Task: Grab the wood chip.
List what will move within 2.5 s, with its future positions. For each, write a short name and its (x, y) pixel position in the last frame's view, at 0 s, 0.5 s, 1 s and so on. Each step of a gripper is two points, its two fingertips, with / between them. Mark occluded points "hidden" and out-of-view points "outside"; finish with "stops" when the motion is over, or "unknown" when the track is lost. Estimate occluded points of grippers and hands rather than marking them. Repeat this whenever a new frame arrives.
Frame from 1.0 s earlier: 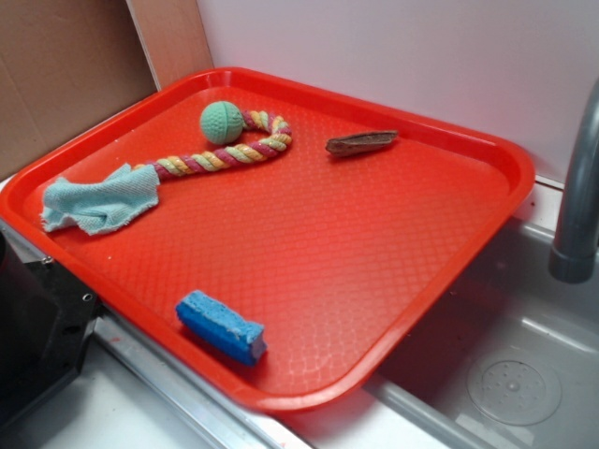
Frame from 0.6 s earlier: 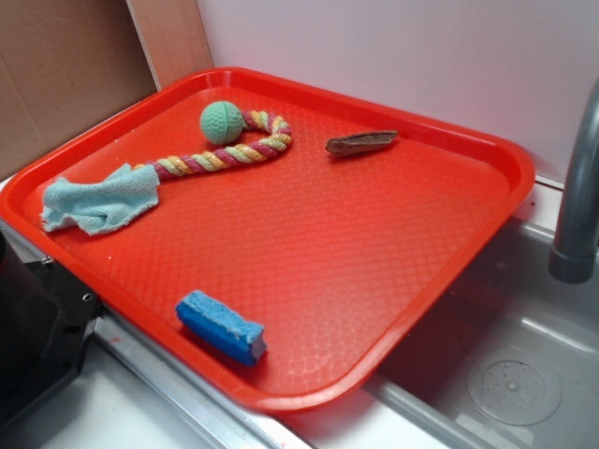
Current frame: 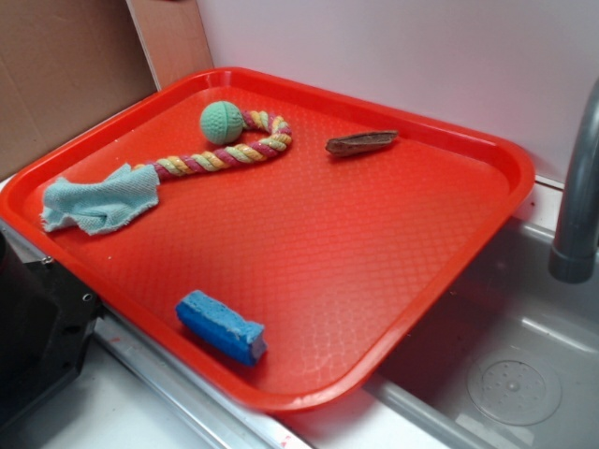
brown wood chip: (361, 143) (361, 143) (361, 143) (361, 143) (359, 142) (318, 99)
robot's right gripper: outside (247, 51)/(300, 64) (321, 101)/(366, 127) (344, 135)/(377, 158) (352, 147)/(371, 160) (301, 99)/(325, 110)

